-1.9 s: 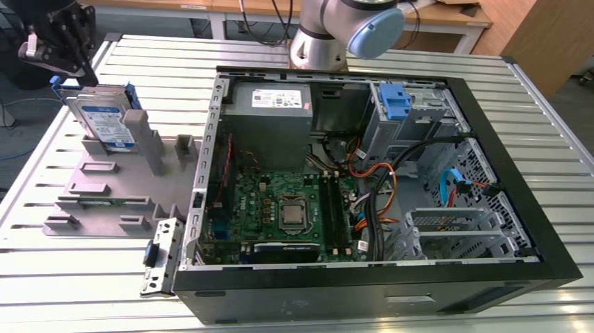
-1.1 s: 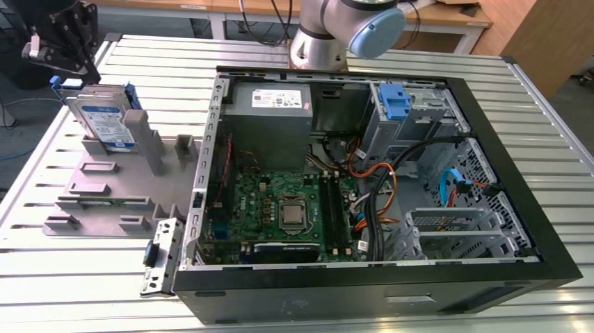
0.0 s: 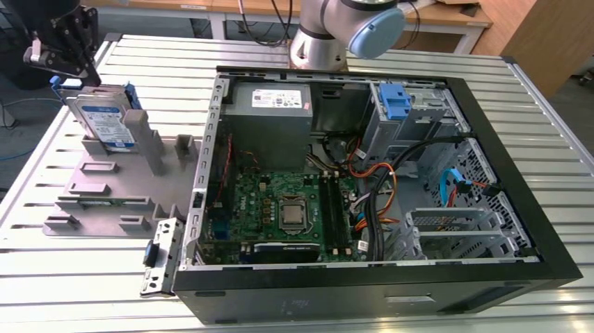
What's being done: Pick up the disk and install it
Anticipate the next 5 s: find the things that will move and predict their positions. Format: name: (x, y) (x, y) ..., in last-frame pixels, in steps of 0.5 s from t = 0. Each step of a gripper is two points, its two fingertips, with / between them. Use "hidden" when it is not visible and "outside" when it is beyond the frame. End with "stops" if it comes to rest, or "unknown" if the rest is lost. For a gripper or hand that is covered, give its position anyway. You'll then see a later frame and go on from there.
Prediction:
robot gripper: (94, 86)/(96, 83) (93, 87)/(95, 84) (92, 88)/(95, 83) (90, 89)/(96, 80) (88, 91)/(97, 78) (85, 95)/(99, 74) (84, 97)/(99, 74) (84, 99)/(99, 76) (86, 102)/(101, 79) (88, 105)/(103, 83) (90, 109)/(105, 86)

